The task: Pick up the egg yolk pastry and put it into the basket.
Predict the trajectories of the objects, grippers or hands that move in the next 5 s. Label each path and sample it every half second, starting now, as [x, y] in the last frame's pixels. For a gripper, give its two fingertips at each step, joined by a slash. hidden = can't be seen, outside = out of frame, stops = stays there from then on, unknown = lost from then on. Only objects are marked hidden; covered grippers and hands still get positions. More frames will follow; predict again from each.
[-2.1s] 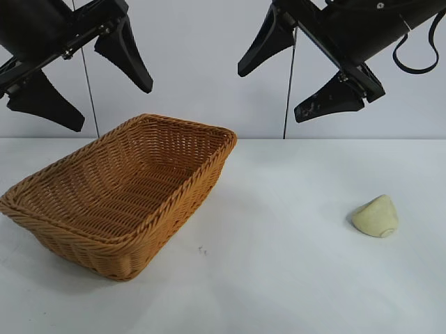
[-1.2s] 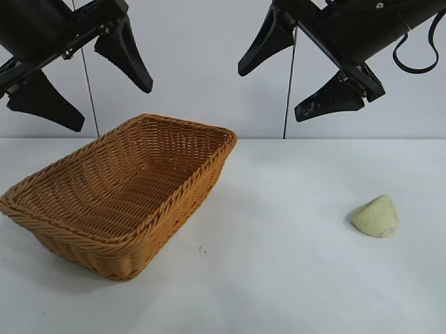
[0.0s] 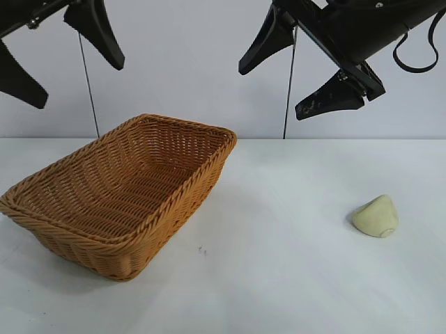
brown wicker basket: [120, 195] [120, 195] [120, 195] [120, 195] [124, 193] [141, 188] [157, 182] [176, 181] [192, 187] [198, 203] [199, 204]
left gripper: [43, 107]/[121, 68] [2, 155]/[104, 130] [0, 209]/[80, 172] [22, 244]/[92, 190] [41, 265]/[97, 204] [51, 244]/[85, 206] [62, 223]/[72, 207] [56, 185]/[86, 192] [79, 178]/[105, 187] [88, 194]/[113, 205] [70, 208]/[138, 199]

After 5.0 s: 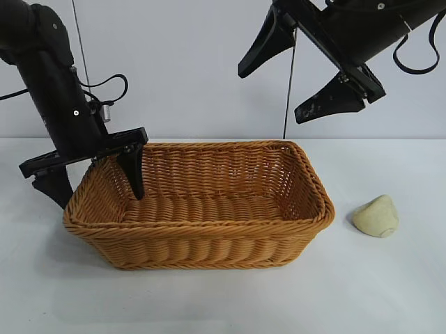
left gripper: [68, 209]/[140, 199] [44, 134]/[115, 126] [0, 96]/[71, 100] [0, 116]/[12, 119] outside outside outside outside outside outside outside
right gripper: [240, 77]/[297, 121] [240, 77]/[296, 121] [240, 77]/[296, 121] [240, 77]/[296, 121] [240, 77]/[296, 121] [240, 77]/[296, 121] [241, 79]/[299, 123] [274, 89]/[333, 125] [343, 106]/[406, 123] [368, 146]/[438, 156] [347, 209]/[413, 223]

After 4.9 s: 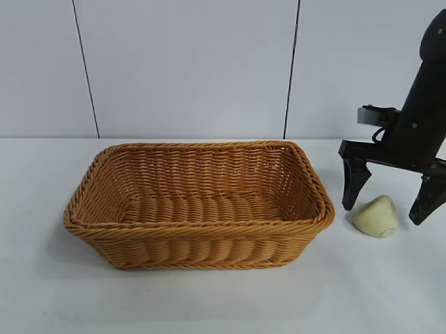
pale yellow egg yolk pastry: [376, 217] [376, 217] [377, 216] [377, 168] [346, 129] [290, 160] [233, 191] [201, 209] stops
right gripper: [347, 209]/[415, 224] [350, 208]/[404, 220] [367, 208]/[395, 211] [368, 160]/[393, 155] [336, 121]/[361, 113] [279, 149]/[301, 143] [222, 177]/[241, 174] [187, 168]/[219, 164] [181, 111]/[244, 102] [262, 92]/[323, 88] [331, 85]/[392, 85]

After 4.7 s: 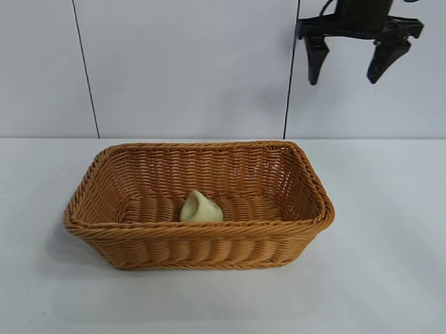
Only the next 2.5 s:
right gripper: [313, 84]/[372, 83] [345, 86]/[407, 86] [364, 87]/[428, 88] outside outside outside

